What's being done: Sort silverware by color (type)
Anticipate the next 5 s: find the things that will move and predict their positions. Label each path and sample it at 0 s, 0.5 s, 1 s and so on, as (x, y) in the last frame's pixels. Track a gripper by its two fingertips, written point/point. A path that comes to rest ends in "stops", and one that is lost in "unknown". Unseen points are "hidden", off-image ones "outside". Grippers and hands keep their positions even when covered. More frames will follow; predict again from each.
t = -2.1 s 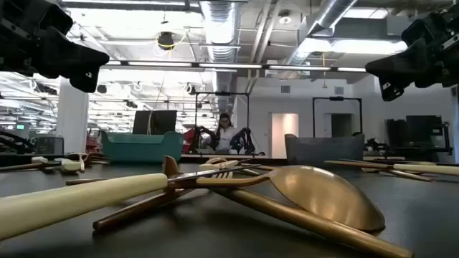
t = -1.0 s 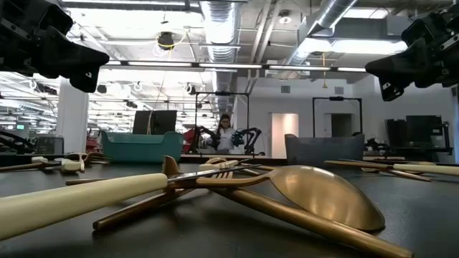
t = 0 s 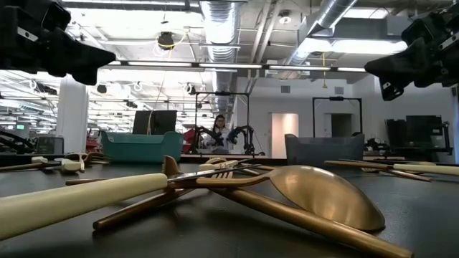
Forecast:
cream-handled knife: (410, 167) (410, 167) (410, 167) (410, 167) (410, 167) (413, 167) (381, 145) (340, 117) (323, 125) (323, 150) (323, 150)
left gripper: (115, 56)/(113, 59) (120, 62)/(118, 64) (125, 67)/(123, 70) (130, 91)/(128, 94) (135, 90)/(133, 93) (136, 99)/(135, 104) (137, 102)/(136, 106) (137, 103)/(136, 107) (137, 105)/(135, 107) (138, 104)/(135, 108) (140, 93)/(137, 101)
right gripper: (364, 67)/(366, 70) (361, 89)/(363, 92) (358, 110)/(360, 115) (393, 144)/(398, 147) (419, 159)/(426, 161) (422, 172)/(427, 175) (387, 152)/(390, 155) (341, 123)/(344, 126) (328, 122)/(335, 123) (323, 126)/(335, 127) (273, 85)/(276, 92)

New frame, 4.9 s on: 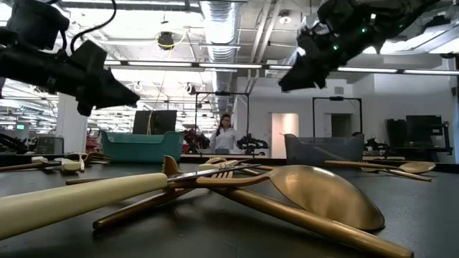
gold spoon: (389, 166) (389, 166) (389, 166) (389, 166) (389, 166) (389, 166) (389, 166) (394, 167) (299, 90) (255, 64) (250, 60)
left gripper: (140, 97)/(136, 105) (142, 77)/(140, 85) (159, 85)/(157, 91) (177, 93)/(174, 98) (191, 98)/(188, 102) (206, 102)/(201, 107) (209, 107)/(205, 111) (206, 114)/(203, 117) (217, 84)/(214, 87) (248, 64)/(244, 70) (256, 65)/(253, 68)
right gripper: (279, 83)/(283, 90) (248, 90)/(252, 100) (279, 103)/(283, 110) (309, 115)/(314, 120) (327, 126)/(332, 130) (341, 136)/(345, 140) (364, 159)/(371, 161) (372, 172)/(378, 174) (286, 77)/(288, 81) (247, 49)/(249, 53) (242, 45)/(245, 48)

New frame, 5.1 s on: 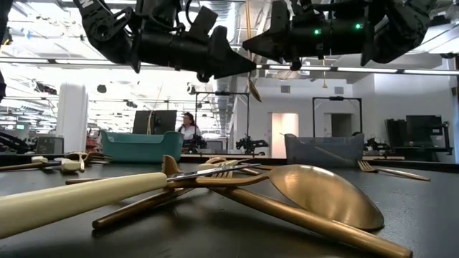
gold spoon: (250, 59) (232, 82) (148, 94) (133, 119) (139, 129) (131, 143) stops
gold fork: (393, 172) (393, 172) (393, 172) (393, 172) (393, 172) (393, 172) (396, 172) (405, 172) stops
left gripper: (256, 65)/(253, 68) (230, 90)/(227, 92) (136, 98)/(137, 99) (96, 112)/(115, 119) (114, 117)/(130, 122) (144, 115)/(145, 116) (186, 102)/(182, 104) (202, 91)/(198, 94) (196, 82)/(191, 85) (182, 103)/(177, 106) (178, 103)/(174, 106)
right gripper: (242, 44)/(245, 47) (252, 49)/(257, 54) (265, 68)/(271, 73) (264, 70)/(272, 76) (268, 79)/(276, 85) (285, 105)/(292, 110) (339, 152)/(345, 155) (373, 153)/(379, 154) (337, 124)/(343, 125) (325, 123)/(333, 124) (353, 136)/(361, 136)

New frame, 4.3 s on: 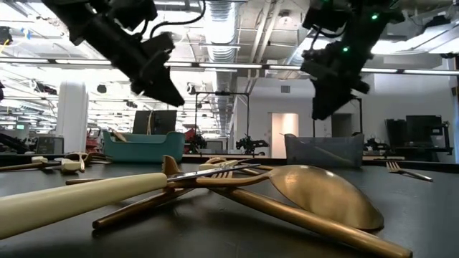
gold fork: (408, 172) (408, 172) (408, 172) (406, 172) (401, 172) (397, 171) (390, 171) (382, 171) (373, 171) (320, 129) (274, 92)
left gripper: (184, 102)/(179, 106) (180, 103)/(175, 106) (176, 104)/(171, 106) (174, 105)/(170, 107) (175, 107)/(171, 109) (176, 109)/(172, 112) (178, 111)/(173, 115) (181, 114)/(177, 118) (184, 118)/(180, 121) (200, 96)/(196, 102) (218, 66)/(213, 78)
right gripper: (313, 118)/(321, 120) (342, 131)/(349, 132) (370, 143)/(378, 143) (387, 153)/(394, 153) (388, 159)/(394, 159) (388, 165)/(394, 165) (384, 169)/(390, 169) (373, 170)/(381, 170) (363, 172)/(372, 170) (305, 124)/(311, 125) (261, 83)/(265, 86)

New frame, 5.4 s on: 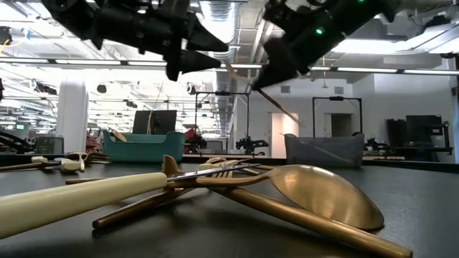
gold fork: (259, 91) (252, 95) (215, 87) (178, 79) (45, 32) hidden hidden hidden hidden hidden hidden
left gripper: (228, 48)/(221, 64) (224, 67)/(217, 77) (200, 69)/(194, 75) (175, 72)/(172, 74) (48, 24)/(45, 28) (24, 41)/(20, 46) (27, 59)/(23, 64) (85, 41)/(83, 49) (159, 28)/(159, 42) (162, 45)/(159, 57) (165, 54)/(160, 64)
right gripper: (252, 87)/(256, 90) (242, 90)/(245, 92) (243, 84)/(247, 87) (244, 78)/(248, 81) (246, 83)/(250, 85) (250, 86)/(254, 89) (255, 86)/(258, 88) (301, 89)/(305, 92) (359, 97)/(364, 100) outside outside

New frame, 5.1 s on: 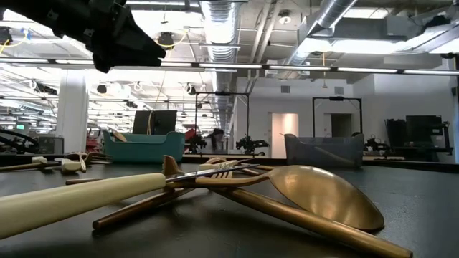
left gripper: (166, 54)/(161, 64) (166, 54)/(161, 64) (166, 54)/(161, 64) (163, 58)/(158, 67) (160, 62)/(154, 71) (157, 65)/(152, 74) (156, 64)/(150, 74) (156, 65)/(150, 75) (160, 63)/(155, 74) (170, 39)/(168, 50) (171, 33)/(172, 44)
right gripper: outside outside outside outside outside (322, 124)/(346, 111) (317, 104)/(327, 106) (323, 96)/(328, 105) (319, 81)/(325, 92) (287, 86)/(295, 97) (269, 102)/(277, 112)

